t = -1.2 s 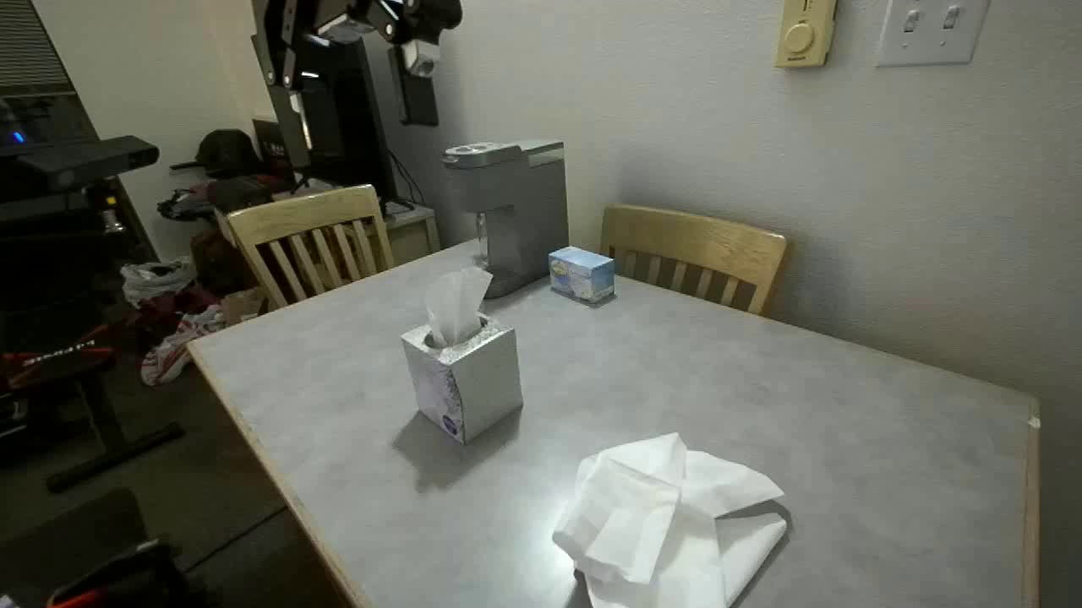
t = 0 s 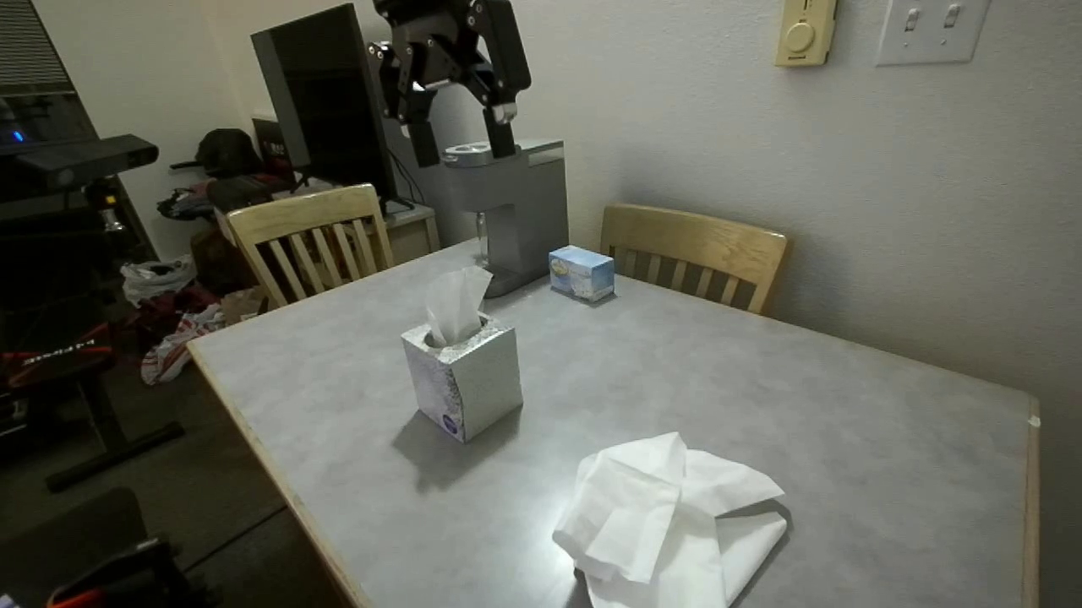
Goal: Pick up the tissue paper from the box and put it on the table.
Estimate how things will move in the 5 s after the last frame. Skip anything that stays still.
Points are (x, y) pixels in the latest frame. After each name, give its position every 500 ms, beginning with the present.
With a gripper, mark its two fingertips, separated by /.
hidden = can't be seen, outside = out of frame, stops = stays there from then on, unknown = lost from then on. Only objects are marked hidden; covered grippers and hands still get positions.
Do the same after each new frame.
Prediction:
white tissue: (456, 307) (456, 307) (456, 307) (456, 307) (456, 307) (456, 307) (456, 307) (459, 305) (465, 288) (469, 241) (480, 198)
silver cube tissue box: (463, 378) (463, 378) (463, 378) (463, 378) (463, 378) (463, 378) (463, 378) (463, 378) (470, 373) (480, 363) (484, 360)
gripper: (506, 156)/(435, 165) (506, 178)/(448, 178) (478, 213)/(434, 203) (459, 240)/(431, 226) (445, 283)/(425, 265) (454, 301)/(433, 281) (459, 306)/(445, 291) (457, 297)/(454, 294) (466, 261)/(465, 260) (461, 182)/(461, 182) (454, 114)/(453, 114)

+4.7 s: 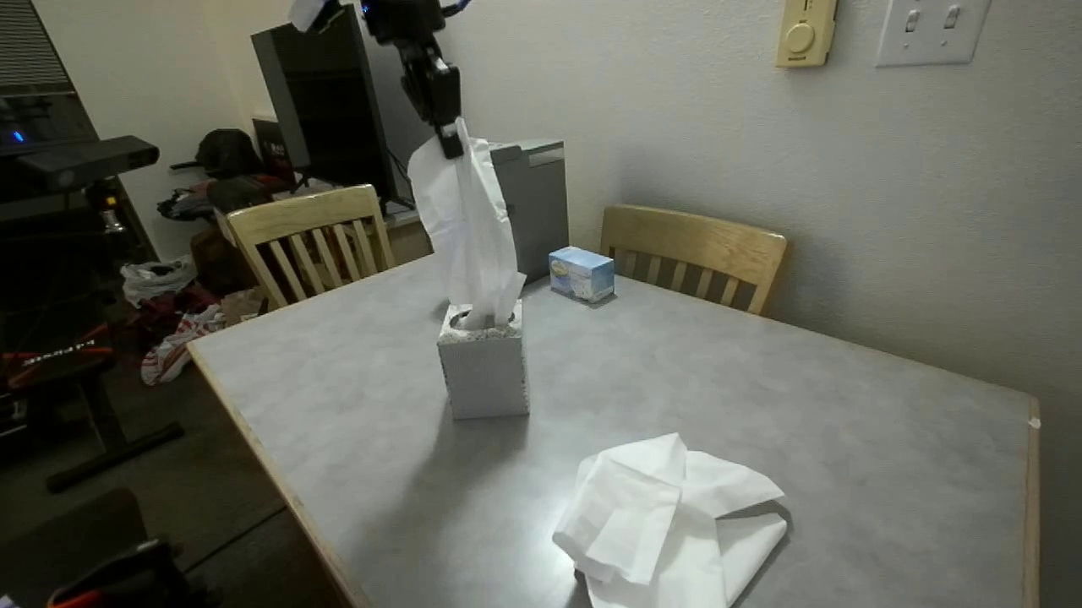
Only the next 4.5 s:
white tissue: (470, 223) (485, 185) (500, 147) (597, 175) (661, 262) (680, 391) (690, 478) (688, 512) stops
gripper: (457, 155)/(457, 155) (456, 100)/(455, 100) (489, 72)/(489, 72) (593, 79)/(592, 79) (676, 173)/(675, 173) (692, 319)/(690, 319) (655, 414)/(654, 413) (638, 488)/(637, 488) (648, 519)/(632, 507) (683, 429)/(624, 399)

